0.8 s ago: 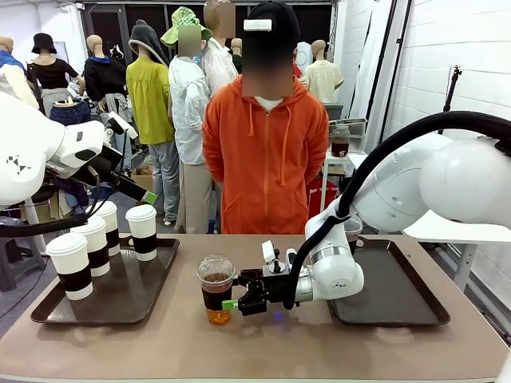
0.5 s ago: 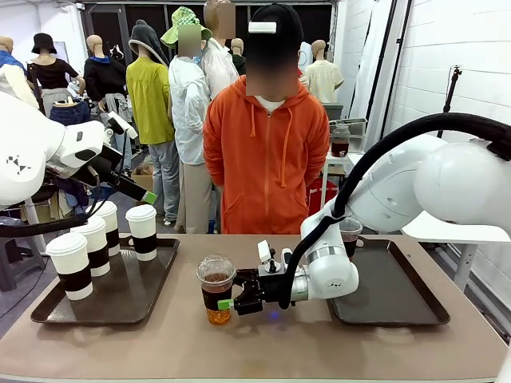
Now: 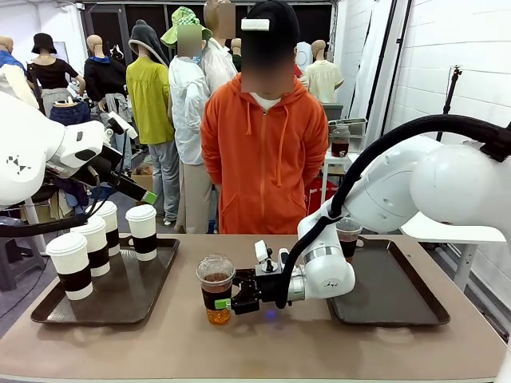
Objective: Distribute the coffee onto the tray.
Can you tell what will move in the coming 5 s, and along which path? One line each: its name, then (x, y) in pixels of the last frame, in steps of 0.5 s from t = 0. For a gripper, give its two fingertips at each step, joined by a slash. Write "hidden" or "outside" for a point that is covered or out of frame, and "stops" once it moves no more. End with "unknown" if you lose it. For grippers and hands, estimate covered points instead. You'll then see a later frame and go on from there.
clear plastic cup of iced coffee: (216, 289) (215, 289) (238, 270) (261, 250) (307, 249) (339, 254) (352, 255) (355, 263) (357, 269) stops
robot's right gripper: (216, 284)/(214, 304) (213, 287)/(211, 304) (219, 271)/(218, 287) (255, 248)/(257, 262) (301, 249)/(306, 263) (332, 253)/(339, 266) (346, 253)/(354, 267) (349, 261)/(357, 274) (350, 268)/(358, 282) (352, 268)/(362, 284) (363, 272)/(371, 288)

